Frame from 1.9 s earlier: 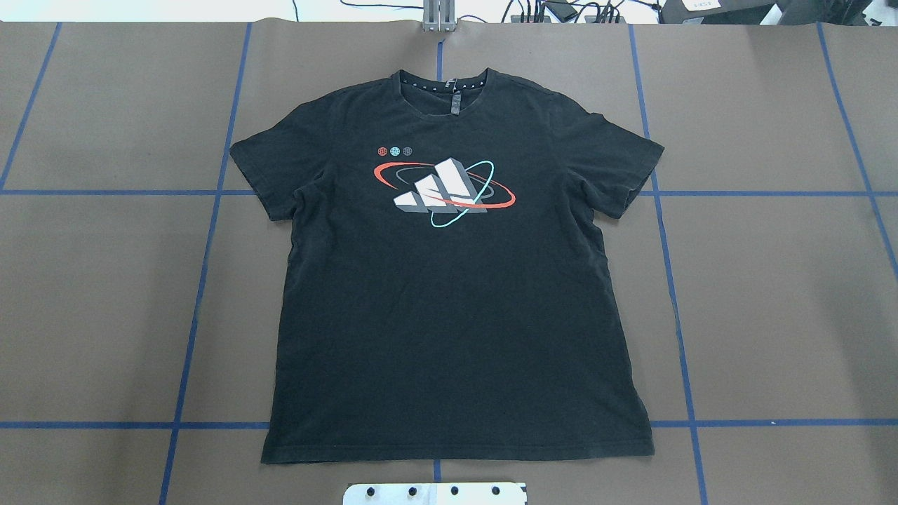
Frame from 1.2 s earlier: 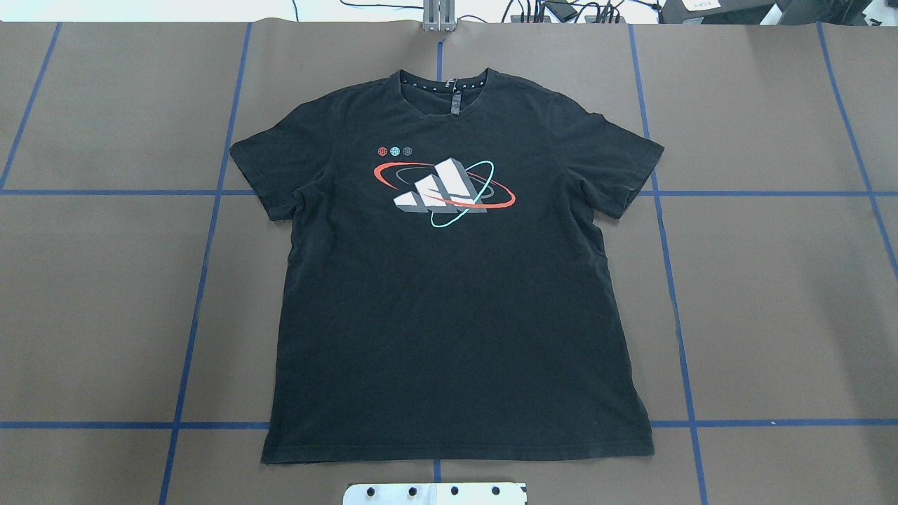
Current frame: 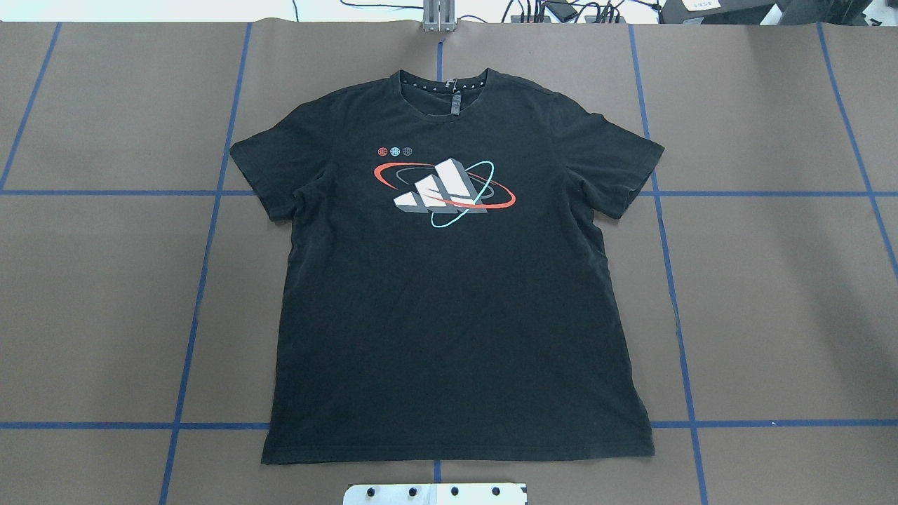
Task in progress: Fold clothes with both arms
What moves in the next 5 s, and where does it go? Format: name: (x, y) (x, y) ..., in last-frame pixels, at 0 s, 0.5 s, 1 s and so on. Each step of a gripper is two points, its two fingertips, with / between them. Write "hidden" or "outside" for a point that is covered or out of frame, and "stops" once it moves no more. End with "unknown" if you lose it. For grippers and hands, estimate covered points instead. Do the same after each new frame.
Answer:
robot's left gripper: outside outside/(25, 62) (37, 43)/(80, 66) (48, 47)/(91, 69) stops
robot's right gripper: outside (792, 102)/(841, 91) (684, 91)/(734, 89) (643, 117)/(686, 117) (638, 140)/(671, 139) (638, 152)/(663, 151) (643, 152)/(656, 152) (643, 145)/(643, 145) (613, 130)/(614, 130) (544, 125)/(545, 125) (505, 134)/(506, 134)

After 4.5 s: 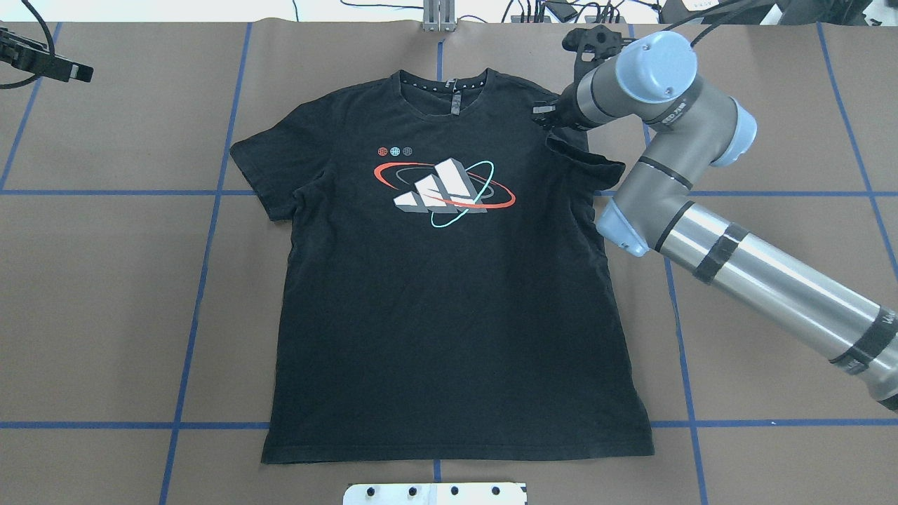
robot's left gripper: (47, 52)/(90, 75) (48, 53)/(90, 75) (49, 54)/(91, 76) (59, 55)/(101, 76) (120, 59)/(167, 69) (168, 84)/(213, 86) (202, 122)/(246, 121) (212, 137)/(251, 138) (223, 146)/(251, 147) (234, 147)/(243, 147) (243, 143)/(243, 143)
robot's right gripper: (543, 125)/(544, 125) (505, 134)/(506, 134) (496, 138)/(498, 138) (495, 126)/(518, 128) (532, 94)/(580, 94) (662, 83)/(710, 81) (766, 114)/(815, 110) (778, 122)/(827, 117) stops

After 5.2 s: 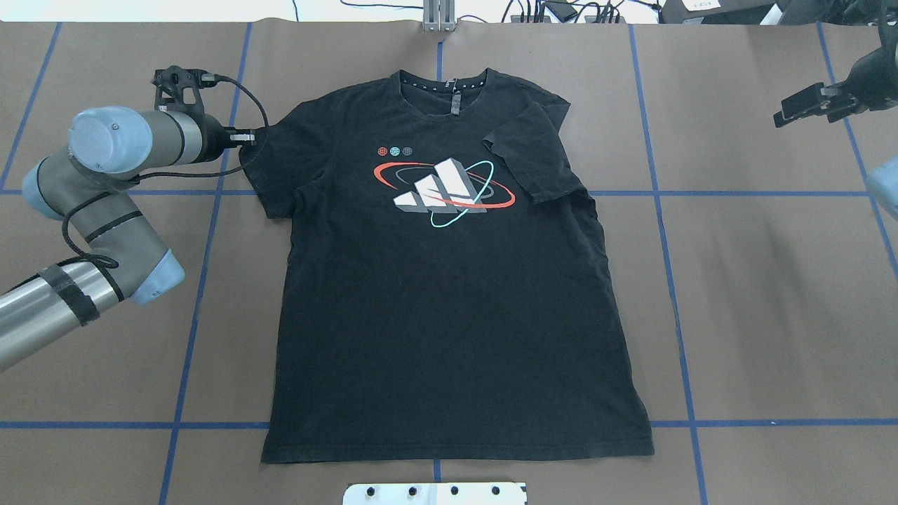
robot's left gripper: (250, 137)/(250, 137) (282, 114)/(283, 114) (328, 116)/(329, 116) (362, 127)/(363, 127) (377, 122)/(378, 122) (386, 119)/(386, 118) (388, 118)/(389, 117) (381, 117)/(410, 111) (339, 131)/(390, 126) (283, 181)/(335, 177) (269, 277)/(320, 273)
robot's right gripper: (777, 122)/(827, 117) (777, 122)/(827, 117) (777, 121)/(827, 116) (777, 120)/(826, 116) (777, 121)/(826, 116) (777, 121)/(827, 116) (777, 121)/(826, 117) (772, 120)/(821, 116) (717, 131)/(767, 132) (665, 195)/(717, 200) (639, 320)/(697, 327)

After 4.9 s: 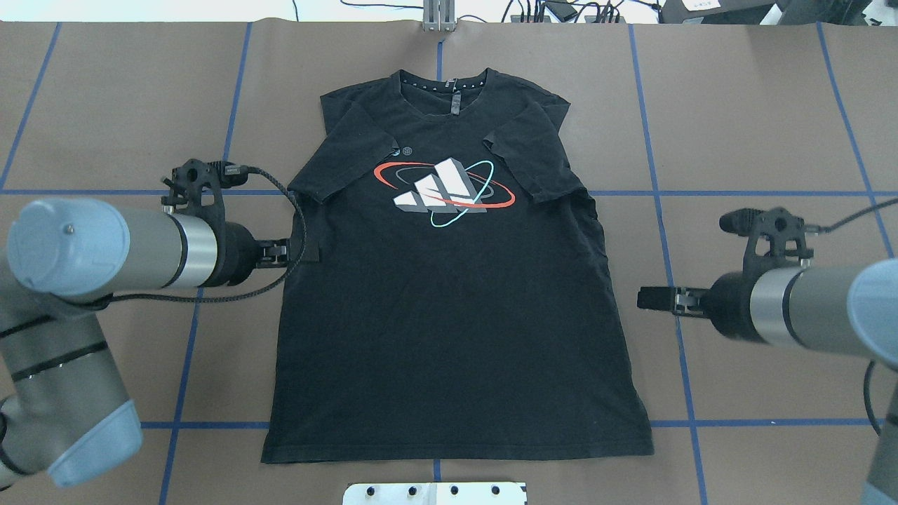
robot's left gripper: (268, 258)/(320, 254) (261, 387)/(314, 382) (247, 451)/(301, 445) (251, 456)/(301, 451) (269, 454)/(290, 452) (271, 453)/(285, 452) (274, 452)/(277, 452) (275, 453)/(276, 453) (280, 453)/(281, 453) (287, 454)/(288, 454) (291, 455)/(292, 454)
robot's right gripper: (641, 299)/(698, 306) (638, 397)/(698, 402) (639, 412)/(699, 416) (638, 412)/(698, 417) (638, 412)/(698, 417) (638, 412)/(698, 417) (638, 412)/(698, 417) (639, 412)/(698, 417) (637, 412)/(696, 416) (632, 408)/(688, 410) (628, 413)/(667, 413)

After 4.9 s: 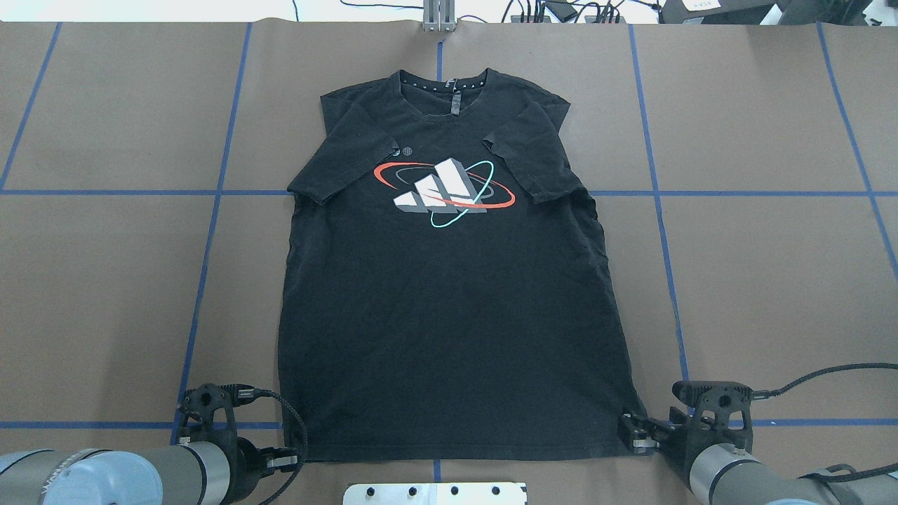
black printed T-shirt: (453, 278) (453, 278) (453, 278) (453, 278) (453, 278) (453, 278) (454, 278) (455, 278) (457, 279) (456, 299) (454, 328)
robot's left gripper: (291, 455)/(292, 454) (295, 454)/(296, 454) (295, 454)/(296, 454) (295, 454)/(296, 454) (295, 454)/(297, 454) (295, 454)/(297, 454) (296, 455)/(297, 455) (297, 456)/(298, 456) (296, 453)/(297, 453) (257, 429)/(258, 429) (222, 472)/(223, 473)
robot's right gripper: (626, 412)/(670, 412) (629, 423)/(664, 423) (628, 437)/(661, 437) (633, 439)/(660, 439) (634, 441)/(658, 441) (637, 444)/(654, 444) (642, 445)/(646, 445) (639, 443)/(641, 443) (655, 432)/(656, 432) (673, 425)/(675, 425) outside

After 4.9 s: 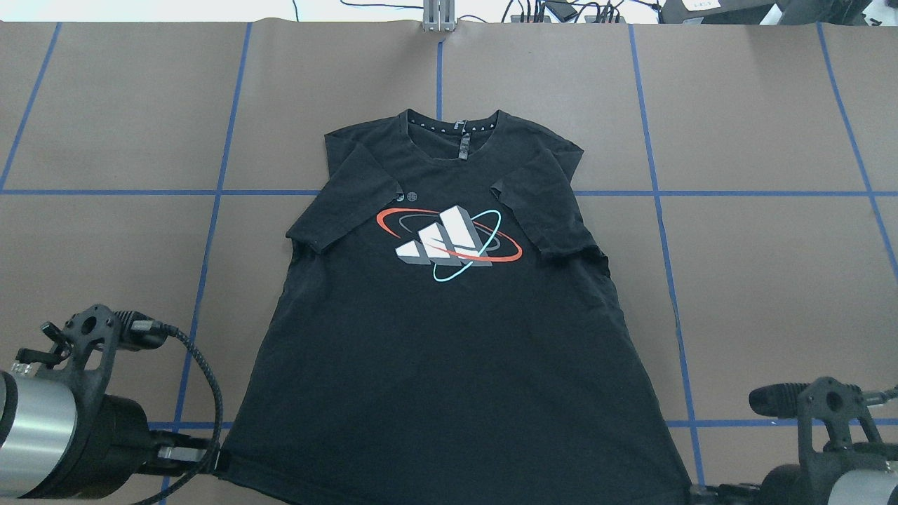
black printed T-shirt: (455, 331) (453, 311) (451, 290) (448, 268) (446, 252) (444, 236) (445, 231) (437, 224) (428, 210) stops
robot's left gripper: (226, 458)/(227, 458) (234, 453)/(235, 453) (274, 295)/(275, 295) (270, 221)/(271, 221) (286, 159)/(287, 159) (291, 128)/(292, 128) (308, 123)/(309, 123) (299, 125)/(300, 125) (285, 111)/(286, 111) (275, 98)/(276, 98) (268, 99)/(281, 101)
robot's right gripper: (687, 493)/(690, 493) (689, 485)/(691, 485) (651, 372)/(653, 372) (607, 273)/(609, 273) (603, 199)/(605, 199) (583, 142)/(585, 143) (573, 126)/(575, 127) (578, 130)/(580, 130) (590, 131)/(591, 131) (605, 141)/(606, 141) (591, 142)/(606, 144)

